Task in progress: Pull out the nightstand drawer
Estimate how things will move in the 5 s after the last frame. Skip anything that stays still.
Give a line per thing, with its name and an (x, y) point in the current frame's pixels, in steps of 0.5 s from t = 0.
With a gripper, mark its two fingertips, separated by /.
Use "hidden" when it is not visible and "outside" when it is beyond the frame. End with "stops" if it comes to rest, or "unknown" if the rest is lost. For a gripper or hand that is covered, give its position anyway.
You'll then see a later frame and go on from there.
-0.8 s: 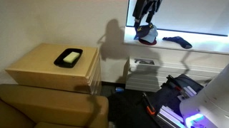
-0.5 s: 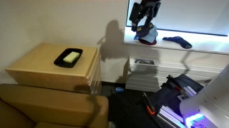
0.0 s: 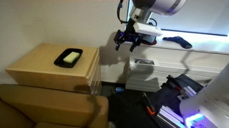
light wooden nightstand drawer: (72, 64) (72, 64) (72, 64) (72, 64) (72, 64) (72, 64) (72, 64) (72, 64) (72, 64) (79, 65) (89, 66)
black two-finger gripper: (117, 50)/(131, 51) (114, 53)/(128, 55) (100, 46)/(114, 52) (100, 62)/(113, 66) (98, 63)/(109, 68) (95, 65)/(106, 70) (92, 67)/(103, 72) (90, 69)/(101, 74) (90, 69)/(100, 74) (97, 68)/(108, 73) (108, 66)/(119, 71)

